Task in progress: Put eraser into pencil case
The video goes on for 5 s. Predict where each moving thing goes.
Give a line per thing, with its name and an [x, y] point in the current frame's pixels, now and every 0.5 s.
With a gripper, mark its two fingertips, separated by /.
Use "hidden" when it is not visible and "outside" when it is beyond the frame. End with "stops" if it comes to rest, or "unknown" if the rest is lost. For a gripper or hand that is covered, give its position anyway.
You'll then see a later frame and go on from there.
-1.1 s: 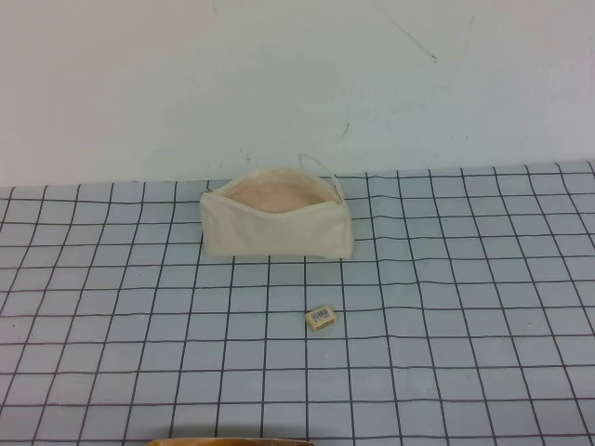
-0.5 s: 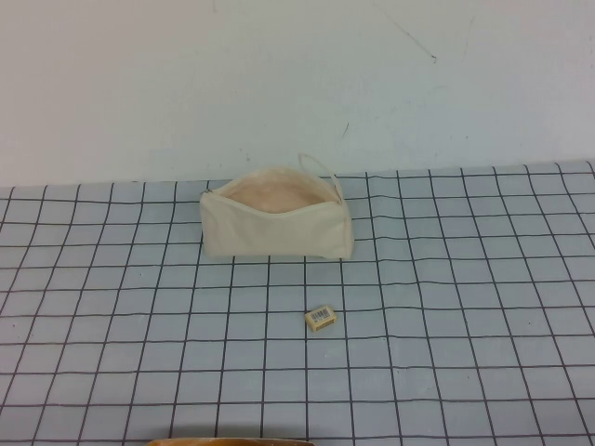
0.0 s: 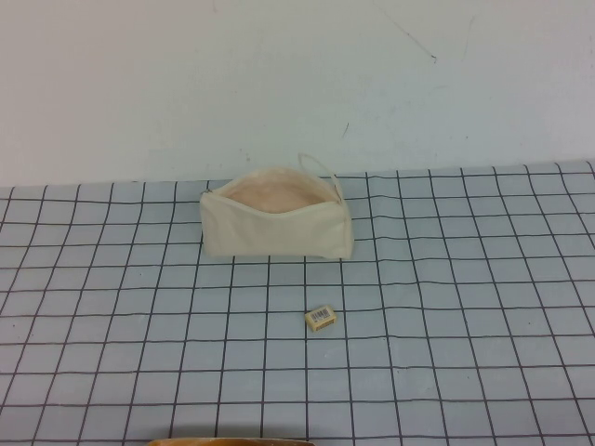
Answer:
robot's right gripper: outside outside outside outside [410, 274]/[410, 274] [313, 322]/[341, 297] [304, 324]/[338, 301] [310, 320]/[330, 307] [259, 208]/[280, 195] [253, 182]/[282, 165] [287, 70]/[289, 69]

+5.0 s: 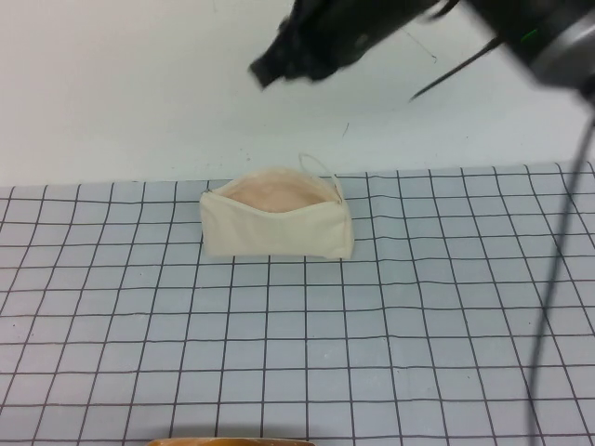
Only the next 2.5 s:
robot's right gripper: [287, 70]/[289, 69] outside [556, 95]/[556, 95] outside outside outside

